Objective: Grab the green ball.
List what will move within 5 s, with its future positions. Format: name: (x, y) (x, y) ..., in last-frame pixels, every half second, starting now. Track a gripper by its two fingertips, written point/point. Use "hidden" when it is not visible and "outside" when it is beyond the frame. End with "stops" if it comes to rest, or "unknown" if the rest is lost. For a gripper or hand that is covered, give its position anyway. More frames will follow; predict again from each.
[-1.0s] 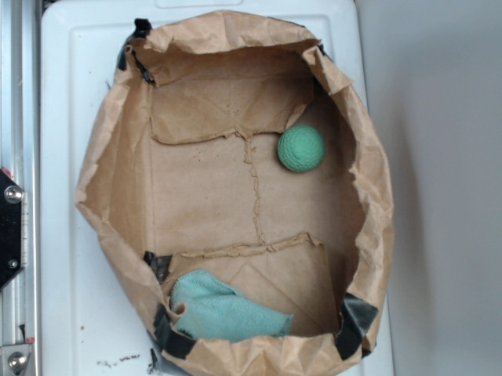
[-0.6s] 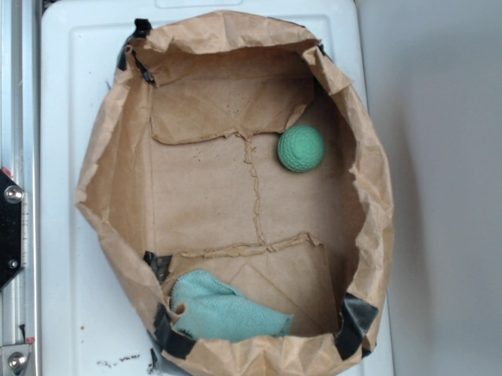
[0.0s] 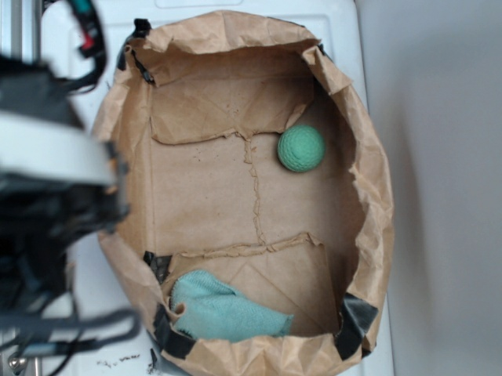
robot's right gripper: (91, 142)/(93, 254) (180, 67)/(182, 164) (236, 84)/(247, 169) (284, 98)/(292, 175) (315, 119)/(324, 192) (319, 120)/(331, 191) (319, 121)/(331, 191) (324, 118)/(336, 187) (329, 112)/(345, 179) (334, 108)/(353, 172) (333, 125)/(344, 163)

